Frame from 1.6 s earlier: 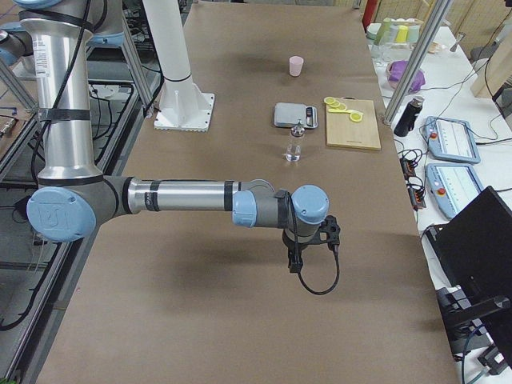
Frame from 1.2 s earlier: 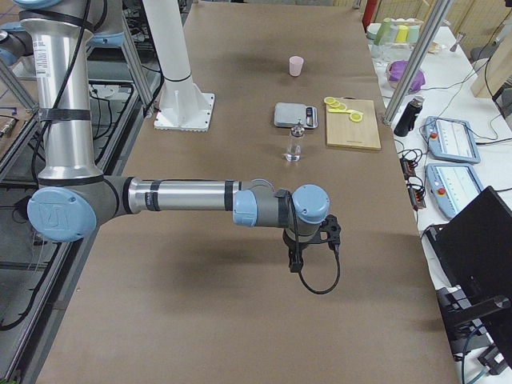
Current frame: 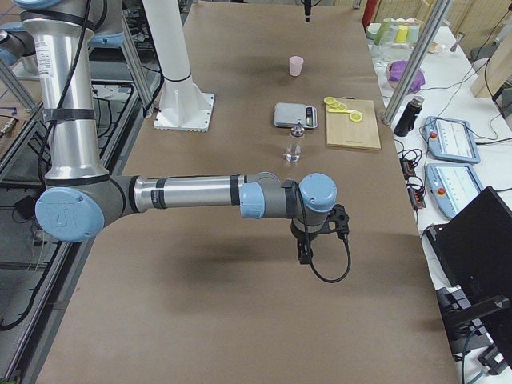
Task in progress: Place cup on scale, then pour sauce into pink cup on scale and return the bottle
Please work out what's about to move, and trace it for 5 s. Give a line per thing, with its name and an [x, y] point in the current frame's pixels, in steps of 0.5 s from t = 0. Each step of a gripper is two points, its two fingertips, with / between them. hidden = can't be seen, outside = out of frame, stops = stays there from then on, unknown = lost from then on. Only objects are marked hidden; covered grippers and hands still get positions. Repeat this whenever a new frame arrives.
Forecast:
pink cup: [296, 66] [296, 66] [296, 66] [297, 67] [298, 70] [300, 72] [298, 88] [296, 101] stops
robot's left gripper: [306, 17]/[307, 24] [299, 48]/[300, 56] [297, 55]/[298, 64] [297, 61]/[298, 66] [298, 61]/[298, 62] [300, 64]/[300, 65] [293, 91]/[293, 92] [294, 98]/[294, 98] [292, 93]/[294, 96] [292, 62]/[297, 70] [297, 44]/[301, 53]
robot's right gripper: [297, 230]/[301, 258] [298, 230]/[302, 257] [298, 230]/[302, 258] [298, 230]/[302, 258] [298, 229]/[302, 257] [300, 228]/[304, 255] [300, 227]/[304, 255] [300, 225]/[305, 253] [302, 215]/[308, 242] [313, 174]/[319, 199] [299, 121]/[306, 142]

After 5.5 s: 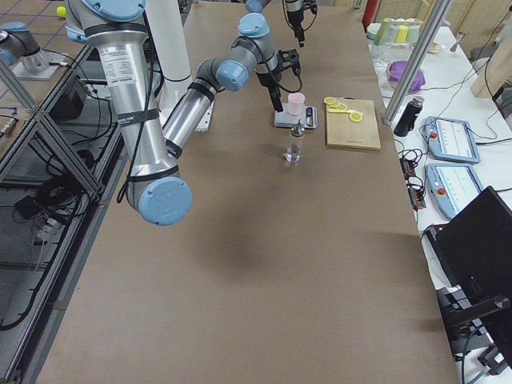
clear glass sauce bottle with metal spout: [294, 144] [294, 144] [294, 144] [294, 144] [294, 144] [294, 144] [294, 144] [294, 144] [294, 144] [299, 139] [305, 132]
robot's right gripper: [278, 94]/[282, 112] [261, 102]/[265, 119] [258, 123]/[263, 140] [270, 134]/[275, 149] [279, 136]/[285, 150] [286, 137]/[292, 151] [290, 137]/[296, 151] [294, 137]/[300, 150] [297, 137]/[302, 149] [298, 137]/[303, 149] [305, 135]/[310, 144]

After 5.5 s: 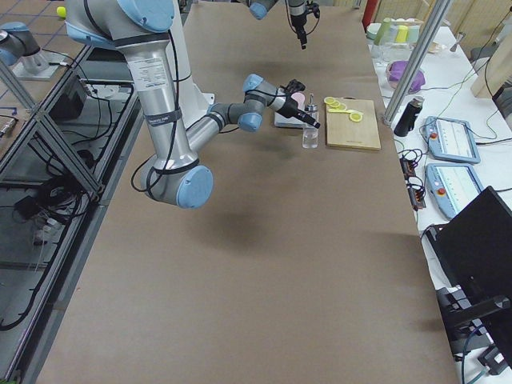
clear glass sauce bottle with metal spout: [310, 126] [306, 121] [304, 115] [307, 110] [310, 105] [311, 104] [312, 105] [318, 112] [323, 118] [325, 128] [319, 144]
robot's right gripper: [312, 124]/[319, 127] [304, 118]/[310, 115] [305, 116]/[310, 107] [309, 113]/[311, 101] [314, 108]/[315, 94] [316, 107]/[316, 93] [316, 107]/[316, 93] [316, 111]/[318, 101] [324, 114]/[330, 110] [329, 126]/[336, 130] [326, 144]/[330, 155]

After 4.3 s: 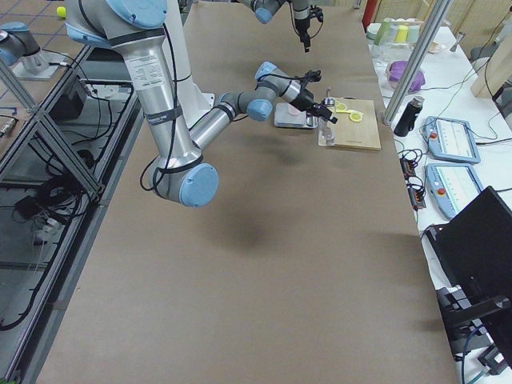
clear glass sauce bottle with metal spout: [326, 123] [321, 139] [315, 155] [311, 164] [309, 166] [309, 166] [308, 166] [308, 166] hidden hidden [308, 166]
robot's left gripper: [302, 45]/[306, 55] [303, 44]/[307, 54] [303, 44]/[307, 54] [303, 44]/[307, 54] [302, 44]/[307, 54] [302, 44]/[306, 54] [303, 44]/[307, 53] [304, 41]/[308, 51] [313, 22]/[314, 33] outside/[319, 1] outside
robot's right gripper: [329, 121]/[336, 123] [327, 138]/[332, 148] [322, 157]/[326, 169] [315, 158]/[319, 169] [313, 159]/[318, 170] [309, 151]/[317, 166] [294, 158]/[302, 173] [283, 165]/[291, 183] [294, 183]/[304, 203] [301, 208]/[308, 232] [306, 230]/[306, 258]

